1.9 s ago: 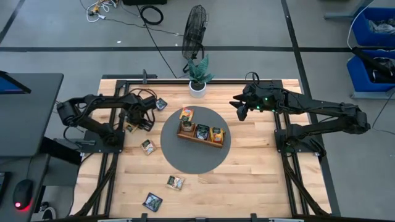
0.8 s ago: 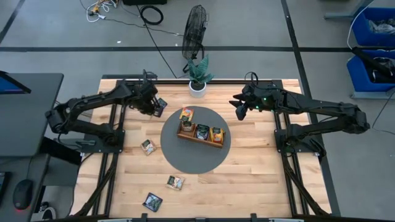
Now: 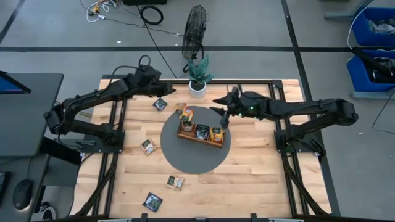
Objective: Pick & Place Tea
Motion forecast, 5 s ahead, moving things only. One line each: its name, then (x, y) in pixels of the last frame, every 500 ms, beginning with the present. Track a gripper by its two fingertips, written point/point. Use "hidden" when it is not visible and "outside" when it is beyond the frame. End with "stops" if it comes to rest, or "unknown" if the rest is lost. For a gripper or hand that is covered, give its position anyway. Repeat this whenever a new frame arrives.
yellow tea packet: (180, 108) (181, 107) (181, 107) (182, 109) (183, 111) (183, 114) (184, 115) stops
robot's left gripper: (175, 91)/(175, 91) (174, 91)/(175, 92) (176, 102)/(178, 108) (176, 106)/(177, 114) (179, 106)/(179, 114) (180, 109)/(180, 116) (181, 110)/(181, 115) (180, 113)/(180, 113) stops
robot's right gripper: (210, 107)/(213, 101) (209, 115)/(211, 109) (210, 117)/(213, 111) (212, 115)/(216, 110) (213, 114)/(217, 110) (213, 115)/(217, 110) (213, 115)/(217, 110) (213, 114)/(217, 110) (213, 115)/(217, 110) (212, 111)/(216, 107) (204, 112)/(206, 106)

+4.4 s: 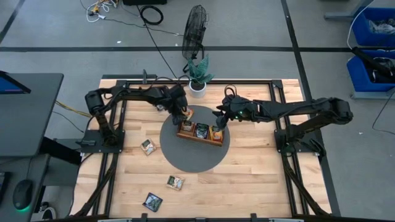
yellow tea packet: (185, 113) (186, 114) (188, 114) (189, 115) (190, 115) (191, 116) (193, 115) (197, 112) (209, 113) (218, 125) (216, 131)
robot's left gripper: (181, 114)/(181, 114) (182, 113)/(182, 113) (183, 114)/(183, 114) (187, 110)/(187, 110) (186, 111)/(186, 111) (190, 112)/(190, 112) (192, 110)/(192, 110) (191, 103)/(192, 106) (195, 93)/(196, 95) (195, 90)/(195, 93) (199, 92)/(199, 94)
robot's right gripper: (213, 112)/(217, 108) (205, 112)/(208, 106) (195, 113)/(197, 107) (190, 114)/(190, 108) (191, 113)/(192, 106) (192, 114)/(193, 108) (193, 112)/(194, 112) (198, 110)/(199, 110) (210, 111)/(210, 111) (219, 129)/(219, 129) (216, 136)/(216, 136)

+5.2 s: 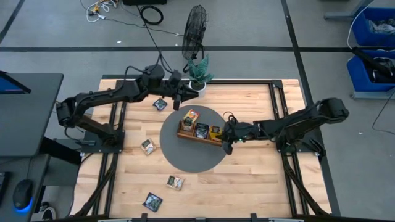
robot's left gripper: (198, 94)/(198, 96) (193, 90)/(193, 92) (193, 91)/(193, 93) (192, 92)/(192, 94) (188, 99)/(188, 100) (164, 107)/(164, 108) (149, 118)/(149, 119) (144, 128)/(144, 129) (148, 129)/(152, 135) (152, 144)/(153, 150) (148, 168)/(147, 174)
robot's right gripper: (216, 136)/(216, 136) (215, 138)/(216, 137) (214, 135)/(216, 131) (217, 128)/(220, 124) (219, 128)/(221, 125) (222, 129)/(222, 129) (222, 129)/(222, 129) (223, 129)/(223, 129) (223, 130)/(223, 130) stops

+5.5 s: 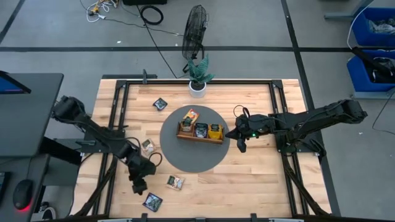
dark blue tea packet: (152, 202) (152, 202) (152, 202) (154, 202) (163, 199) (175, 190) (191, 168) (204, 146) (209, 137) (215, 128) (215, 127)
robot's left gripper: (139, 189)/(141, 195) (142, 195)/(146, 200) (142, 199)/(148, 203) (143, 200)/(147, 202) (150, 201)/(151, 201) (170, 191)/(170, 191) (186, 171)/(187, 171) (200, 146)/(200, 146) (208, 133)/(208, 133) stops
robot's right gripper: (225, 136)/(225, 136) (225, 138)/(226, 138) (226, 139)/(226, 139) (226, 139)/(226, 139) (226, 138)/(226, 138) (224, 138)/(224, 138) (223, 138)/(223, 137) (222, 138)/(222, 134) (220, 134)/(221, 128) (220, 130)/(221, 126) (220, 129)/(220, 129)

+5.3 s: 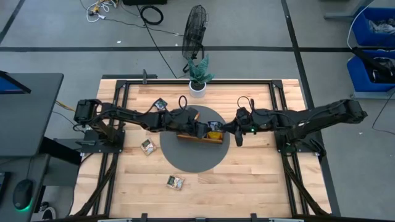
dark blue tea packet: (215, 126) (219, 119) (214, 120) (206, 123) (202, 128) (203, 132) stops
robot's left gripper: (210, 129)/(211, 130) (208, 122)/(209, 124) (191, 104)/(192, 106) (166, 95)/(168, 97) (157, 94)/(159, 97) (157, 95)/(158, 98) (157, 95)/(158, 98) (157, 95)/(158, 98) (156, 98)/(157, 100) (160, 120)/(161, 122) (154, 138)/(156, 139)
robot's right gripper: (220, 128)/(220, 128) (226, 118)/(226, 118) (222, 120)/(222, 120) (209, 121)/(209, 121) (202, 125)/(202, 125) (202, 129)/(202, 129) (202, 131)/(202, 131) (201, 132)/(201, 130) (203, 132)/(204, 127) (196, 124)/(196, 119) (192, 125)/(192, 120)

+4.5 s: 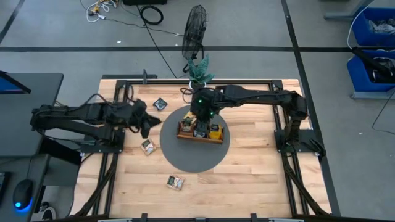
robot's left gripper: (160, 120)/(161, 122) (154, 138)/(156, 139) (143, 142)/(147, 142) (136, 145)/(144, 144) (139, 147)/(146, 146) (140, 146)/(142, 146) (146, 144)/(146, 144) (143, 142)/(149, 144) (142, 144)/(148, 148) (146, 144)/(146, 144) (158, 142)/(158, 142)
robot's right gripper: (196, 124)/(196, 119) (192, 125)/(192, 120) (190, 130)/(190, 125) (190, 131)/(190, 126) (190, 131)/(190, 126) (189, 129)/(190, 123) stops

